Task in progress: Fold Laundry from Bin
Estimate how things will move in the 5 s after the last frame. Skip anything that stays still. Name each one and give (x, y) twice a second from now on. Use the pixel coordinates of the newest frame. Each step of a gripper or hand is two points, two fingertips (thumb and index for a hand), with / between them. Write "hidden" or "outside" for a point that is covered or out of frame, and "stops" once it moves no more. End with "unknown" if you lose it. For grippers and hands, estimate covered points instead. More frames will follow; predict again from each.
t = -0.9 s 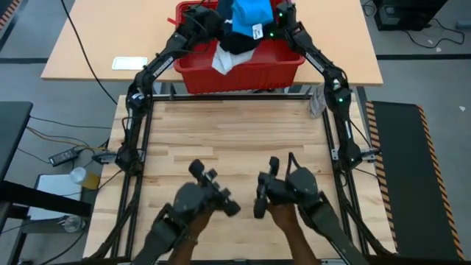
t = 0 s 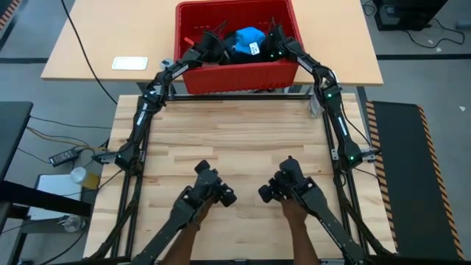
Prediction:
blue folded garment: (249, 40) (254, 43) (263, 46) (275, 52) stops
hand on the left: (216, 198)/(209, 187) (212, 199)/(203, 187) (210, 219)/(203, 205) outside outside outside outside outside outside outside outside
hand on the right: (280, 198)/(288, 185) (298, 196)/(306, 184) (313, 207)/(325, 194) outside outside outside outside outside outside outside outside
robot's left gripper: (225, 54)/(229, 58) (221, 39)/(225, 43) (226, 25)/(228, 26) (231, 32)/(231, 32) (244, 82)/(244, 82) (230, 122)/(230, 122) (200, 134)/(200, 134) (188, 138)/(188, 138) (183, 135)/(183, 135) stops
robot's right gripper: (258, 61)/(259, 61) (271, 42)/(271, 42) (277, 23)/(277, 22) (295, 18)/(295, 18) (295, 71)/(295, 71) (299, 104)/(299, 104) (311, 114)/(311, 114) (308, 118)/(308, 118) (304, 120)/(304, 120) stops

